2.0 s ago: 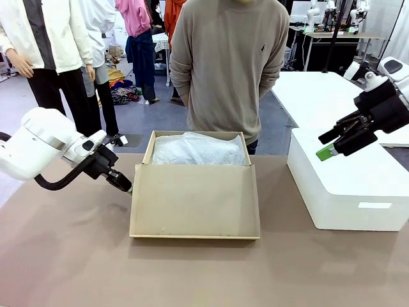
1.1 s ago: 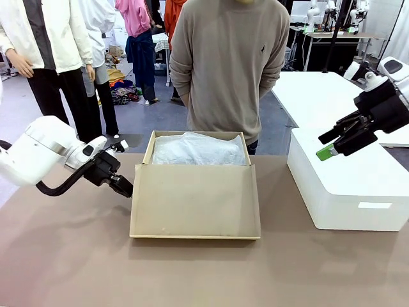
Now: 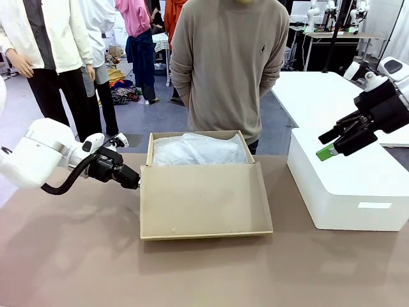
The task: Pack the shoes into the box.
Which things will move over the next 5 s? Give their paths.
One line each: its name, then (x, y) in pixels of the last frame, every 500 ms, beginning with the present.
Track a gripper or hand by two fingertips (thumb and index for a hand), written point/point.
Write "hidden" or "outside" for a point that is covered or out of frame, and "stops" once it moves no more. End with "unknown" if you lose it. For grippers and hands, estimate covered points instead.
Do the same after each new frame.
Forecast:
robot's left gripper: (152, 188)/(152, 188) (157, 180)/(157, 180) (152, 186)/(152, 186) (140, 192)/(140, 192) (135, 207)/(135, 207) (137, 215)/(136, 215) (137, 214)/(137, 214) (141, 211)/(141, 211) (148, 213)/(148, 213) (152, 212)/(151, 212) (155, 214)/(155, 214)

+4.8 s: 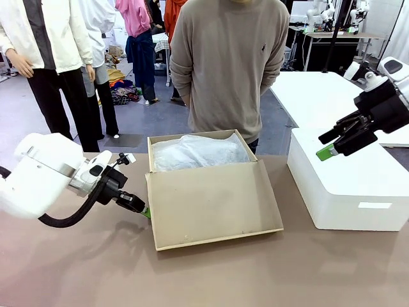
cardboard shoe box: (209, 189) (209, 189) (209, 189) (210, 189) (212, 189) (214, 188) (217, 186) (220, 178) (221, 165) (208, 152) (203, 161)
robot's left gripper: (153, 214)/(153, 214) (156, 214)/(156, 214) (159, 216)/(159, 216) (161, 219)/(161, 219) (164, 219)/(164, 219) (167, 216)/(167, 216) (169, 211)/(169, 211) (172, 198)/(172, 198) (174, 183)/(174, 183) (174, 157)/(174, 157) (161, 144)/(161, 144)

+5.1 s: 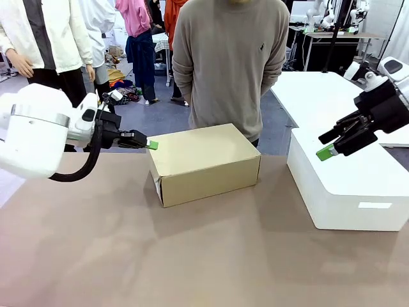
robot's left gripper: (158, 145)/(158, 145) (156, 150)/(155, 150) (155, 150)/(155, 150) (155, 150)/(155, 150) (154, 147)/(154, 147) (139, 151)/(136, 146) (107, 150)/(107, 135) (77, 166)/(81, 146) (65, 185)/(68, 162) stops
robot's right gripper: (321, 142)/(319, 157) (321, 142)/(319, 157) (321, 142)/(319, 157) (321, 142)/(319, 157) (321, 142)/(319, 157) (321, 142)/(319, 157) (304, 128)/(303, 138) (269, 103)/(268, 105) (244, 107)/(243, 107) (245, 103)/(245, 103) (240, 103)/(240, 103)

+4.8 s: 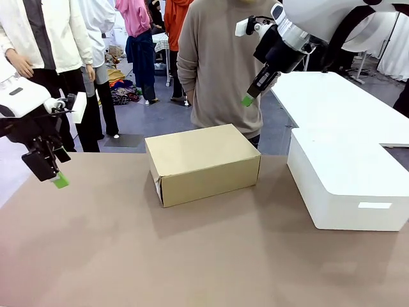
hand on the left: outside outside outside outside outside outside outside outside (179, 142)/(174, 154) (165, 141)/(162, 162) (152, 140)/(150, 169)
hand on the right: outside outside outside outside outside outside outside outside (253, 146)/(255, 155) (250, 141)/(253, 154) (246, 136)/(251, 153)
robot's right gripper: (244, 103)/(244, 104) (226, 104)/(226, 104) (214, 116)/(214, 116) (208, 130)/(208, 130) (210, 140)/(209, 140) (209, 138)/(209, 138) (209, 120)/(209, 120) (224, 123)/(223, 123) (224, 125)/(224, 125) (237, 128)/(237, 128) (274, 165)/(267, 170)

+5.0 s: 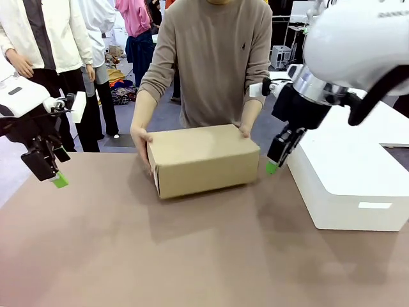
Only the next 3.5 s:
cardboard shoe box: (203, 161) (266, 87) (313, 65) (329, 105) (333, 112) stops
hand on the left: (152, 140)/(150, 169) (222, 68)/(230, 96) (282, 48)/(294, 70) (307, 96)/(317, 108) (307, 108)/(313, 117) (255, 127)/(256, 132) (211, 144)/(208, 148) (201, 149)/(197, 152)
hand on the right: (246, 136)/(251, 153) outside outside (314, 79)/(325, 84) (308, 63)/(314, 69) (284, 91)/(286, 97) outside outside
robot's right gripper: (274, 165)/(267, 170) (292, 172)/(277, 186) stops

